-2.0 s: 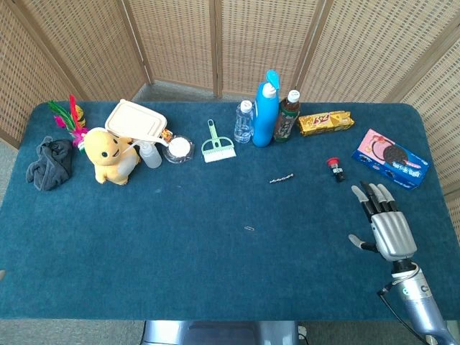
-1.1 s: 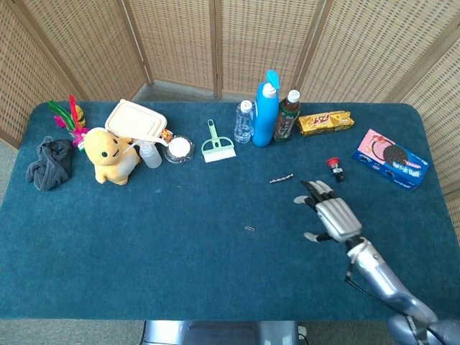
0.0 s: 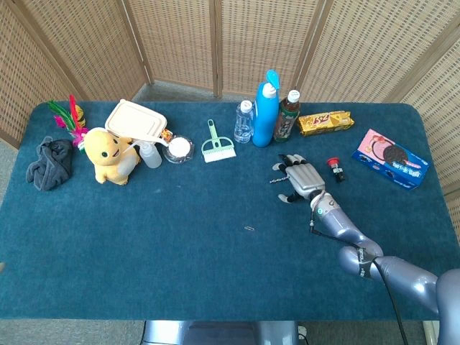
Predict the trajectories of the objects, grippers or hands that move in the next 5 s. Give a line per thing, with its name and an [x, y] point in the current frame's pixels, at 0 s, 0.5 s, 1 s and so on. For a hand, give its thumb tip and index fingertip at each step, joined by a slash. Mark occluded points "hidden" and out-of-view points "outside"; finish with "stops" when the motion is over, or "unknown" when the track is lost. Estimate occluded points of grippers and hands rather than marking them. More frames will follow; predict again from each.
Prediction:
small silver metal rod: [282, 179] [282, 179] [282, 179] [283, 183] [285, 193] [285, 193] [285, 193] [288, 197] [289, 201] stops
right robot hand: [280, 196]/[274, 169] [278, 197]/[277, 176] [278, 197]/[279, 177] [278, 198]/[280, 182] [277, 201]/[283, 193] [287, 198]/[284, 180] [288, 200]/[286, 184] [289, 205]/[292, 198] [285, 206]/[289, 198] [286, 206]/[276, 186] [284, 207]/[274, 192]

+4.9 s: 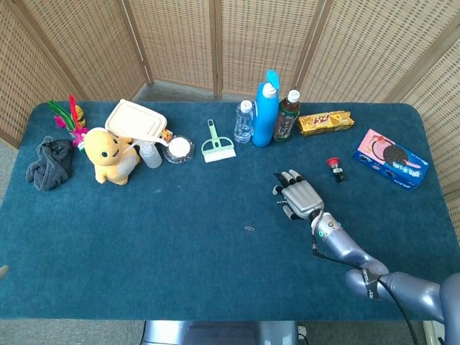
right robot hand: [285, 207]/[275, 193] [284, 207]/[271, 187] [285, 212]/[269, 179] [285, 214]/[273, 189] [281, 210]/[273, 194] [279, 207]/[275, 198] [279, 207]/[277, 199] stops

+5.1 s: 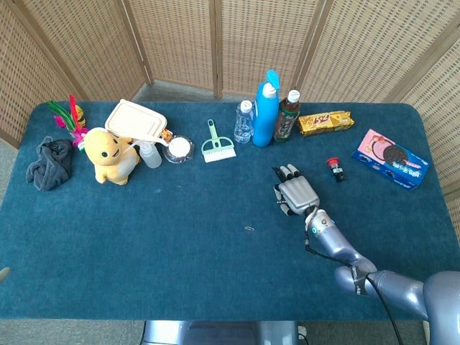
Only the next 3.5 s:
small silver metal rod: [289, 201] [289, 201] [289, 201] [289, 201] [290, 201] [288, 202] [280, 204] [260, 215]
right robot hand: [282, 205]/[280, 199] [284, 205]/[282, 199] [286, 205]/[284, 199] [287, 204]/[286, 199] [287, 204]/[286, 200] [286, 205]/[284, 200] [277, 207]/[276, 202] [256, 218]/[254, 212]

